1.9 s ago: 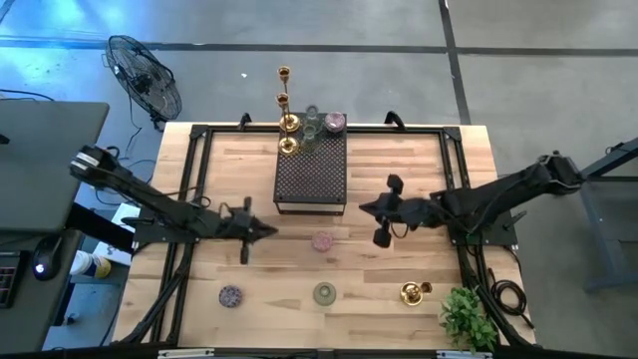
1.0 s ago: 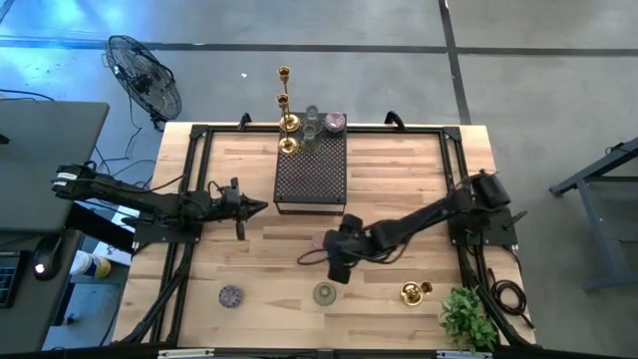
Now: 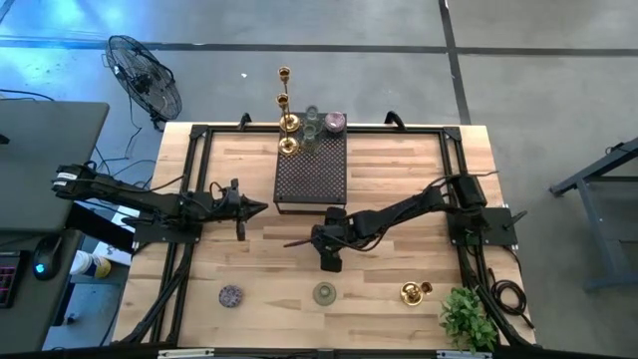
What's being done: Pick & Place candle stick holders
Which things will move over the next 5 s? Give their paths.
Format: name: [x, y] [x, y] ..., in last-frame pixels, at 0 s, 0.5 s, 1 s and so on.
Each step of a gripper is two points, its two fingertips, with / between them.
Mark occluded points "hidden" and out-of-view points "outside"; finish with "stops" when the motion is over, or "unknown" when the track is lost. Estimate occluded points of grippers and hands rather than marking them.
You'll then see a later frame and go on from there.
robot's right gripper: [319, 252]/[322, 232] [319, 252]/[321, 233] [320, 259]/[321, 241] [323, 222]/[330, 202] [333, 150]/[345, 137] [329, 149]/[341, 137] [328, 147]/[340, 134] [327, 148]/[338, 136] [327, 148]/[339, 134] [324, 147]/[336, 132] [326, 141]/[339, 124]

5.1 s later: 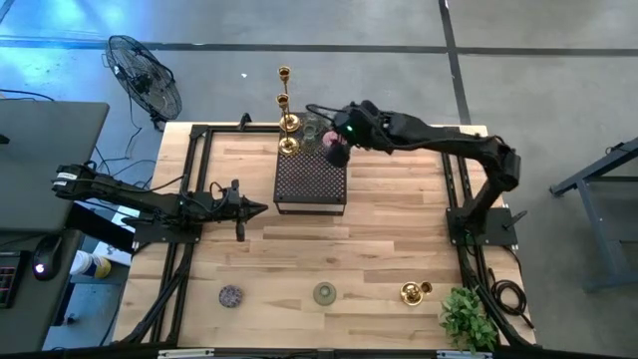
robot's left gripper: [267, 208]/[267, 208] [268, 215]/[268, 215] [268, 217]/[268, 217] [265, 237]/[265, 237] [262, 264]/[262, 264] [243, 294]/[244, 300] [228, 290]/[236, 313] [227, 282]/[235, 309] [226, 283]/[235, 309] [229, 285]/[236, 306] [241, 274]/[246, 293]
robot's right gripper: [331, 141]/[343, 125] [349, 190]/[349, 189] [347, 209]/[347, 209] [348, 211]/[348, 210] [348, 211]/[348, 211] [347, 211]/[347, 211] [348, 214]/[348, 214] [346, 217]/[346, 217] [346, 222]/[346, 222] [347, 226]/[347, 226] [348, 229]/[348, 229]

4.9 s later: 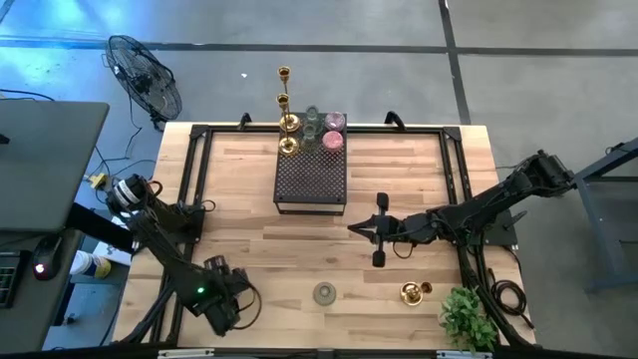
robot's left gripper: [231, 279]/[237, 298] [297, 253]/[302, 271] [308, 238]/[315, 256] [308, 236]/[315, 259] [296, 264]/[295, 276] [280, 259]/[280, 261] [276, 239]/[276, 239] [278, 217]/[278, 217] stops
robot's right gripper: [348, 228]/[348, 228] [348, 230]/[348, 230] [348, 229]/[348, 229] [348, 230]/[348, 230] [349, 232]/[349, 232] [350, 219]/[350, 219] [353, 219]/[353, 219] [345, 237]/[348, 230] [321, 258]/[327, 238] [306, 260]/[312, 239] [305, 263]/[311, 241]

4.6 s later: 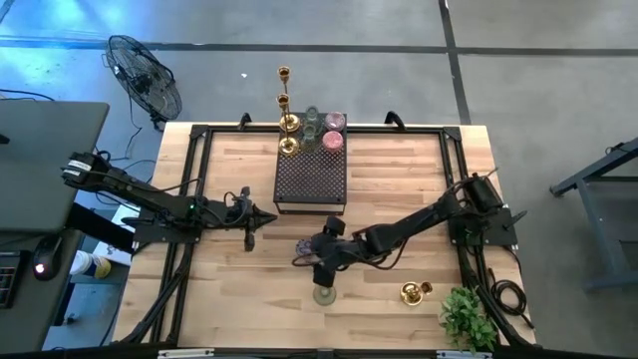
blue patterned candle tin: [305, 249] [305, 249] [305, 249] [305, 249] [305, 249] [305, 249] [307, 245] [315, 225] [323, 204] [331, 174] [332, 163]
robot's right gripper: [306, 262]/[311, 241] [305, 262]/[312, 239] [303, 261]/[310, 236] [301, 260]/[306, 235] [302, 261]/[306, 237] [304, 261]/[306, 239] [304, 263]/[306, 244] [302, 266]/[303, 245] [315, 247]/[320, 226] [327, 184]/[338, 167] [326, 173]/[338, 158]

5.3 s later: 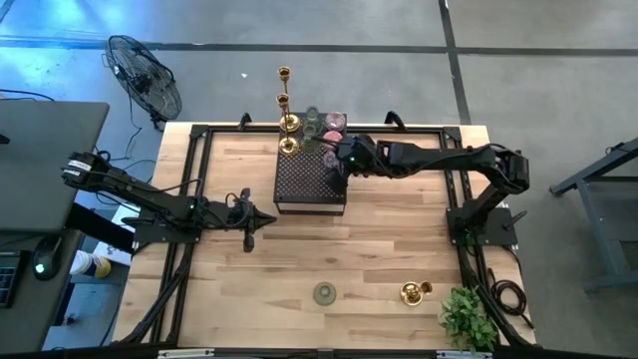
robot's right gripper: [327, 170]/[339, 155] [328, 170]/[340, 155] [327, 169]/[339, 155] [327, 169]/[339, 155] [327, 169]/[341, 152] [332, 174]/[343, 155] [338, 223]/[339, 219] [338, 252]/[338, 252] [330, 290]/[330, 278] [323, 306]/[322, 284] [323, 301]/[322, 284]

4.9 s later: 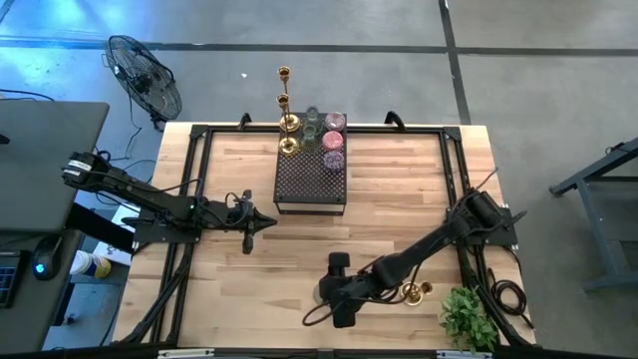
green glass candlestick holder: [324, 293] [317, 250] [310, 207] [305, 173] hidden hidden hidden hidden hidden hidden hidden
robot's right gripper: [323, 302]/[321, 283] [318, 298]/[318, 285] [298, 221]/[302, 208] [302, 168]/[306, 158] [303, 154]/[308, 144] [302, 155]/[307, 146] [303, 156]/[308, 146] [304, 155]/[311, 144] [304, 154]/[311, 143] [305, 151]/[313, 136] [324, 194]/[325, 191]

